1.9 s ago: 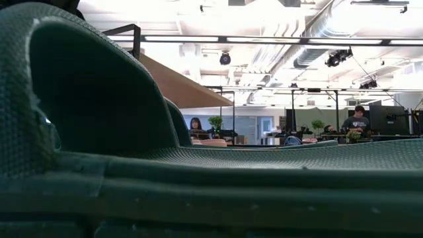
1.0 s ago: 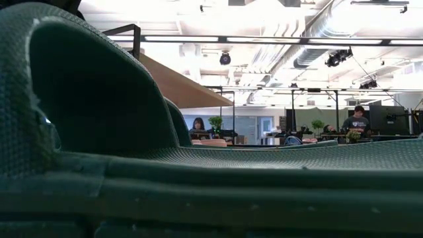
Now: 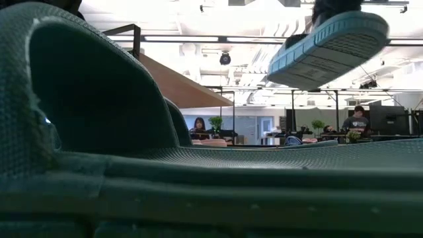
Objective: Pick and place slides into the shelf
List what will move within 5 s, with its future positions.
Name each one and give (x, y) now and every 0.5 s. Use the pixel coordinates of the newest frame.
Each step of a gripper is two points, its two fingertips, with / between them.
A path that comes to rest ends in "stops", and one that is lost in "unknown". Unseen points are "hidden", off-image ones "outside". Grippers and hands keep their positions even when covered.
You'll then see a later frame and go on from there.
teal slide sandal: (329, 50) (286, 81) (278, 120) (260, 133) (246, 137) (231, 138) (222, 138) stops
wooden shelf with black frame: (159, 96) (159, 96) (159, 96) (159, 96) (159, 96) (158, 96) (157, 96) (155, 96) (149, 95) stops
robot's right gripper: (306, 54)/(306, 54) (263, 86)/(263, 86) (252, 115)/(252, 115) (238, 128)/(238, 128) (223, 131)/(223, 131) (204, 129)/(204, 129) (192, 130)/(192, 130) (192, 130)/(192, 130) (191, 134)/(189, 128) (195, 136)/(193, 129) (201, 137)/(198, 130)

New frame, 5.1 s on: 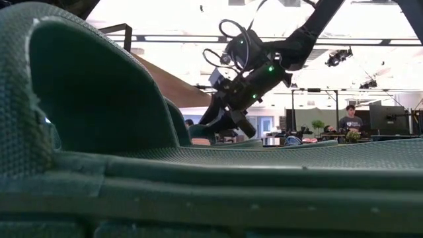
teal slide sandal: (219, 139) (219, 139) (219, 139) (219, 139) (219, 139) (205, 138) (198, 139) stops
robot's left gripper: outside outside outside outside outside stops
robot's right gripper: (202, 133)/(199, 126) (231, 105)/(230, 101) (280, 79)/(280, 79) (274, 120)/(274, 120) (256, 150)/(256, 150) (240, 142)/(240, 142) (225, 147)/(225, 147) (232, 136)/(232, 136) (219, 143)/(219, 143) (211, 150)/(211, 150) (208, 149)/(208, 149)

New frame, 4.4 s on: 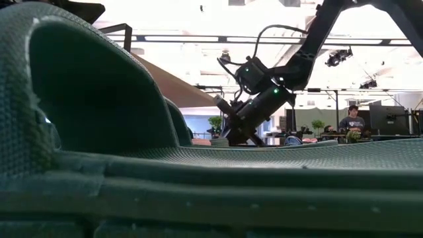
robot's right gripper: (214, 149)/(214, 149) (207, 149)/(207, 149) (222, 148)/(222, 148) (249, 102)/(249, 102) (339, 9)/(339, 9) outside outside outside outside outside outside

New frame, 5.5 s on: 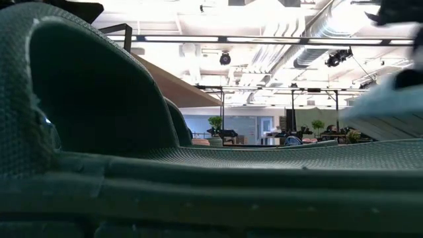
dark green slide sandal: (408, 107) (325, 57) (302, 96) (279, 128) (252, 135) (241, 136) (236, 137) (231, 138) stops
robot's left gripper: outside outside (101, 1)/(101, 1) (104, 5)/(104, 5) stops
robot's right gripper: (405, 100)/(405, 100) (295, 49)/(295, 49) (273, 87)/(273, 87) (254, 125)/(254, 125) (224, 129)/(224, 129) (211, 134)/(211, 134) (203, 134)/(203, 134) (200, 135)/(199, 132) (204, 139)/(201, 132) (211, 135)/(208, 129) (222, 126)/(219, 121)

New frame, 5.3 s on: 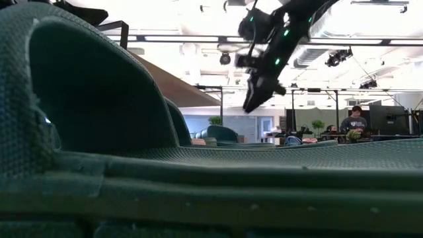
dark green slide sandal: (233, 139) (233, 139) (233, 139) (233, 139) (225, 139) (217, 139) (207, 140) stops
robot's right gripper: (244, 114)/(243, 111) (273, 82)/(274, 82) (285, 120)/(285, 120) (260, 148)/(260, 148) (261, 149)/(261, 149) (252, 148)/(252, 148) (232, 148)/(232, 148) (226, 139)/(226, 139) (248, 131)/(248, 131) (256, 137)/(256, 137) (247, 151)/(247, 151)

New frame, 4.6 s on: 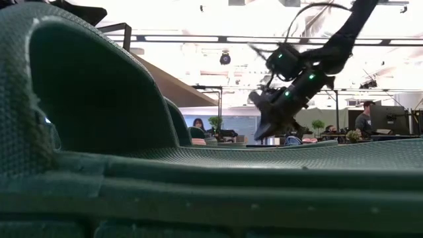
dark green slide sandal: (205, 140) (204, 140) (194, 141) stops
robot's right gripper: (253, 140)/(253, 140) (244, 154)/(244, 154) (230, 149)/(230, 149) (228, 149)/(228, 149) (231, 153)/(231, 153) (225, 110)/(225, 110) (221, 125)/(221, 125) (208, 143)/(208, 143) (212, 144)/(212, 144) (215, 146)/(215, 146) (223, 117)/(223, 117)

